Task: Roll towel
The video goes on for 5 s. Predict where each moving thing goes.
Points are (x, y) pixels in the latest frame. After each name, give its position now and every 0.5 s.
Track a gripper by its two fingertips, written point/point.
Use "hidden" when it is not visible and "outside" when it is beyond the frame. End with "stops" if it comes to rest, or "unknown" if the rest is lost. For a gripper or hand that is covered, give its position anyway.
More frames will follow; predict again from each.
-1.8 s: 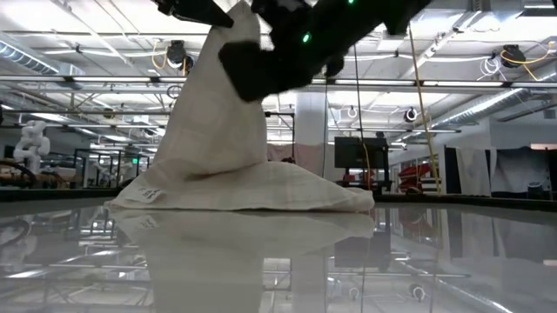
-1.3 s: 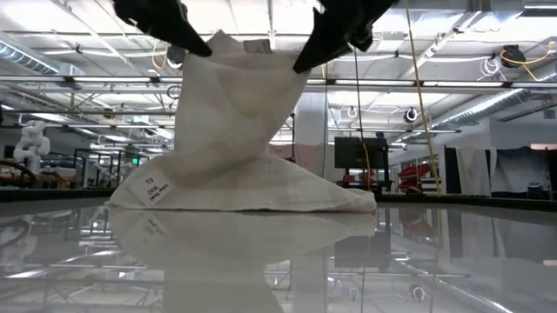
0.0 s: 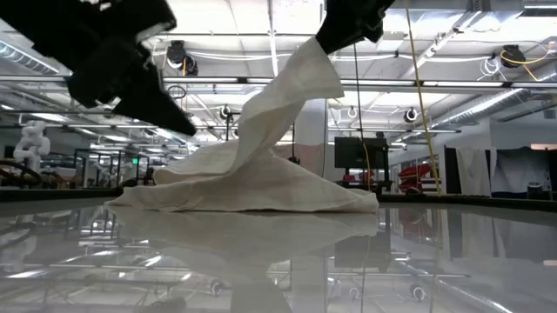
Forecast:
cream plaid towel: (257, 158) (259, 156) (261, 155) (240, 129) (209, 99) (212, 85) (216, 82) (219, 81) (216, 89) (217, 110) (326, 170)
robot's left gripper: (191, 124)/(191, 127) (149, 170)/(143, 180) (166, 174)/(166, 179) (194, 38)/(195, 39) outside outside outside outside outside outside (228, 57)/(224, 53)
robot's right gripper: (307, 59)/(307, 59) (314, 66)/(314, 66) (305, 47)/(305, 47) outside outside outside outside outside (333, 17)/(333, 17) (349, 42)/(349, 42) (368, 45)/(368, 45)

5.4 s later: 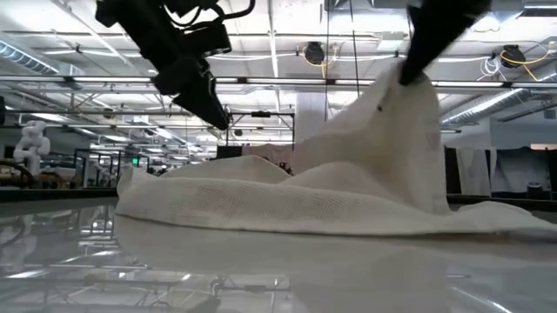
cream plaid towel: (335, 180) (338, 185) (338, 191) (336, 196) (342, 184) (348, 172) (344, 163) (329, 157) (317, 153) (319, 155) (323, 155)
robot's left gripper: (224, 119)/(222, 123) (285, 60)/(275, 49) (359, 112)/(356, 130) (414, 103)/(409, 116) (404, 156)/(396, 174) (397, 100)/(397, 101) (356, 50)/(355, 50) outside/(320, 0) (319, 3)/(319, 3) outside outside
robot's right gripper: (401, 84)/(401, 84) (427, 94)/(432, 93) (469, 62)/(468, 68) outside outside outside (548, 206)/(534, 205) outside (529, 111)/(524, 114) (447, 170)/(448, 170) (475, 87)/(471, 91)

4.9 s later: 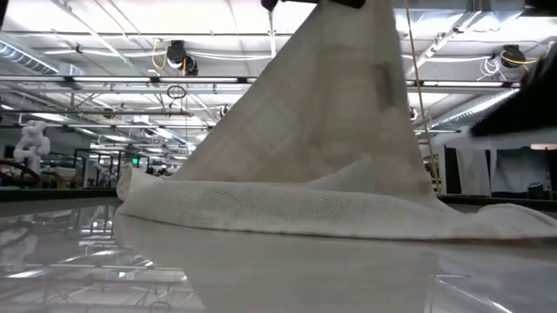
cream plaid towel: (322, 155) (325, 156) (326, 156) (327, 156) (327, 157) (326, 158) (333, 151) (329, 155) (332, 157) (336, 159) (340, 171)
robot's left gripper: outside (367, 10)/(367, 10) (367, 10)/(367, 10) (365, 12)/(366, 12) (364, 17)/(364, 17) (364, 17)/(365, 17) (372, 8)/(372, 8) (365, 14)/(370, 8) (368, 14)/(369, 13) (367, 16)/(368, 15) outside
robot's right gripper: (473, 132)/(472, 133) outside/(405, 9) (390, 9)/(393, 13) (400, 11)/(400, 12) (398, 6)/(403, 12) (383, 28)/(386, 29) (457, 48)/(457, 48) (493, 66)/(492, 66) (423, 42)/(419, 53) (422, 71)/(422, 71) (545, 96)/(544, 96)

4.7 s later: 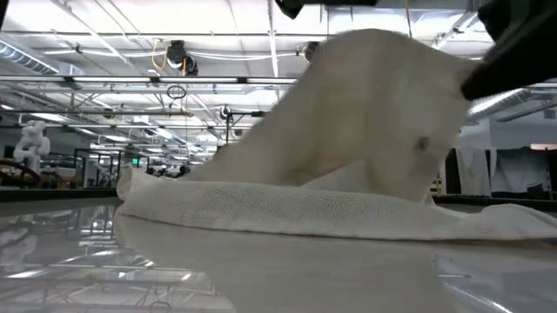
cream plaid towel: (338, 160) (342, 178) (346, 196) (346, 200) (346, 200) (347, 200) (350, 200) (354, 199) (360, 198) (365, 196) (367, 197)
robot's left gripper: outside outside (390, 37)/(401, 15) outside (542, 57)/outside (477, 172)/(492, 194) (483, 180)/(489, 193) (534, 139)/(536, 140) (537, 146)/(539, 147) outside outside
robot's right gripper: (465, 92)/(464, 92) outside outside outside outside outside outside outside outside outside outside

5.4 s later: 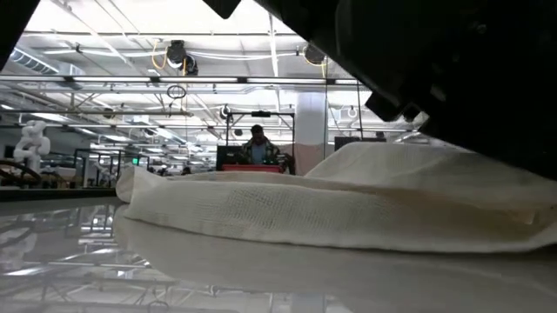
robot's left gripper: outside outside outside outside outside outside (544, 43)/outside (498, 108)/outside (519, 139)/(539, 142) (539, 142)/(541, 142) outside
robot's right gripper: outside outside outside outside outside outside outside (555, 123)/(555, 123) (535, 124)/(535, 124) outside/(542, 112) outside/(543, 112)

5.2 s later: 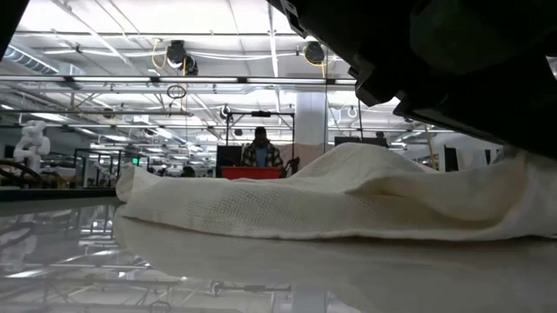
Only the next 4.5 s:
cream plaid towel: (359, 196) (365, 191) (372, 186) (380, 177) (392, 162) (403, 147) (405, 133) (405, 132) (406, 134) (391, 135)
robot's left gripper: outside outside (512, 103)/outside (297, 72)/(296, 94) (221, 84)/(214, 95) (148, 155)/(141, 166) (165, 147)/(164, 148) (125, 146)/(117, 148) (132, 181)/(123, 188) (148, 113)/(148, 113)

